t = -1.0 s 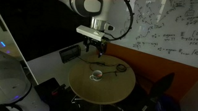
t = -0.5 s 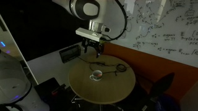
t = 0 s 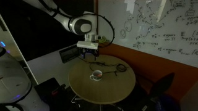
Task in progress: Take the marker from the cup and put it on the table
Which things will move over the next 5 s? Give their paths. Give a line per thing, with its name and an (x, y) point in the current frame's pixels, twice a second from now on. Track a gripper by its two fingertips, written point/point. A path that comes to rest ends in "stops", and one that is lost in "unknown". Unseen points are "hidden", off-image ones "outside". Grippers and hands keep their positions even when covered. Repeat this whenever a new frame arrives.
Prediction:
gripper: (95, 60)/(85, 59) (93, 65)/(84, 66) (96, 66)/(88, 70) (96, 67)/(88, 70) (95, 68)/(88, 71) (96, 70)/(92, 74) (98, 71)/(95, 74) (99, 72)/(96, 75) (100, 74)/(97, 76) (100, 75)/(99, 76) (101, 74)/(100, 75)

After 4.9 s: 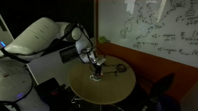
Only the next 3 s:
orange marker: (99, 75) (99, 72) (92, 68) (84, 69) (83, 72) (85, 74) (84, 75)
gripper: (101, 74)/(100, 75) (101, 72)/(100, 73) (93, 68)/(92, 68) (85, 69)/(84, 70) (84, 71)/(84, 72) (86, 70)/(84, 72) (88, 67)/(84, 70)

